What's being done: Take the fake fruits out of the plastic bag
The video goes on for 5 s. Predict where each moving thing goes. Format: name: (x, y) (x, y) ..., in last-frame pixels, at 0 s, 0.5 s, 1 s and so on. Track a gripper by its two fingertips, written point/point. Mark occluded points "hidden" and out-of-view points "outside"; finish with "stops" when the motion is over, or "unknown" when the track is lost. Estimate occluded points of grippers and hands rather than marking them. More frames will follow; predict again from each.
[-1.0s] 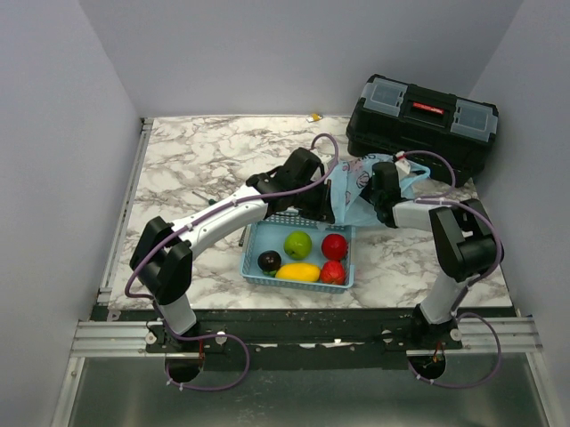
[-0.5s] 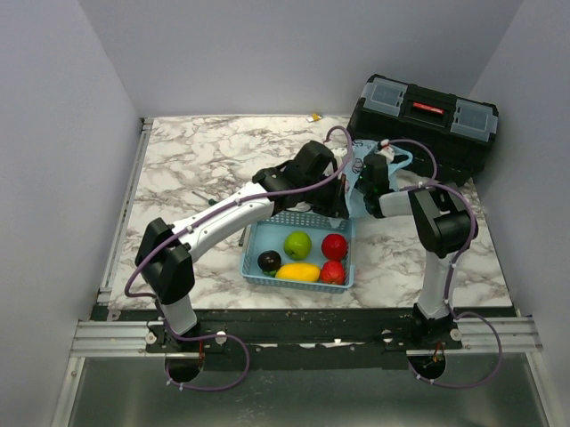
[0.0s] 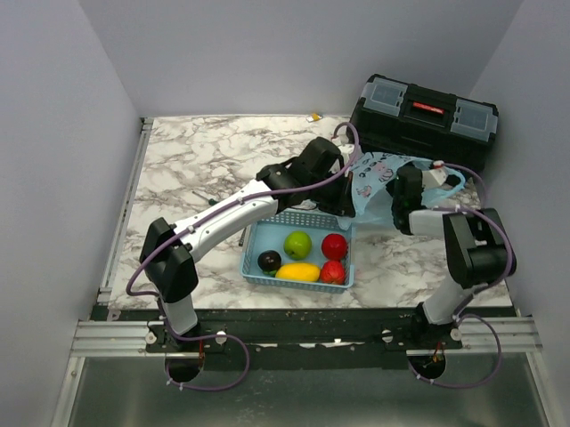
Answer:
light blue plastic bag: (398, 188) (399, 195) (393, 198) (390, 193) (390, 193) (382, 196) (386, 199) (392, 202) (404, 211) (414, 213) (425, 214)
red grape bunch: hidden hidden hidden hidden hidden hidden (368, 200) (369, 198) (373, 198) (381, 190) (392, 171)
robot's left gripper: (355, 214)/(355, 214) (356, 227)/(356, 227) (362, 220)/(362, 220) (370, 223)/(370, 223) (374, 224)/(374, 225) (348, 222)/(348, 222) (343, 214)/(343, 214) (344, 203)/(344, 203) (348, 198)/(348, 198) (354, 198)/(354, 198) (352, 204)/(352, 204)
robot's right gripper: (386, 167)/(401, 186) (372, 179)/(388, 194) (363, 181)/(369, 190) (356, 163)/(361, 177) (357, 158)/(358, 166) (360, 178)/(360, 178) (364, 189)/(364, 190) (370, 191)/(370, 192) (367, 200)/(368, 201) (371, 188)/(372, 189) (381, 167)/(381, 168)

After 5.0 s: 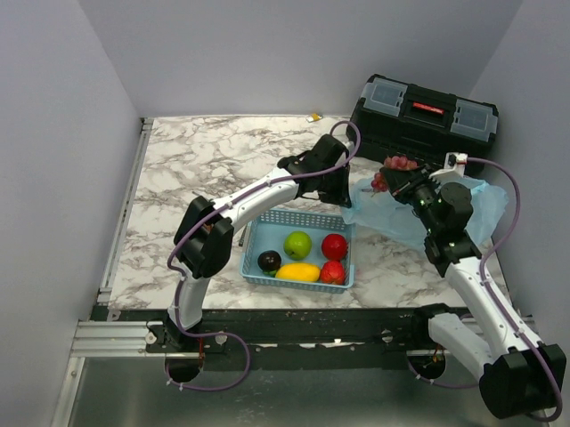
light blue plastic bag: (426, 213) (417, 227) (403, 220) (395, 222) (406, 221) (411, 221) (406, 219) (406, 218) (405, 219) (398, 220) (392, 222)
red grape bunch: (392, 173) (386, 141) (402, 162) (388, 180) (336, 206) (293, 213) (272, 227) (273, 237) stops
robot's left gripper: (350, 205)/(350, 205) (355, 211)/(355, 211) (354, 180)/(354, 180) (324, 188)/(346, 187) (288, 179)/(315, 181) (234, 163)/(269, 171) (225, 170)/(259, 178) (225, 171)/(260, 179) (226, 171)/(261, 179) (222, 168)/(257, 175) (196, 162)/(231, 171)
robot's right gripper: (383, 169)/(384, 170) (375, 141)/(375, 141) (392, 158)/(393, 158) (382, 176)/(383, 176) (333, 207)/(334, 207) (284, 219)/(285, 219) (267, 231)/(268, 231) (266, 242)/(276, 239) (265, 233)/(282, 227) (304, 192)/(333, 185) (383, 176)/(417, 179)

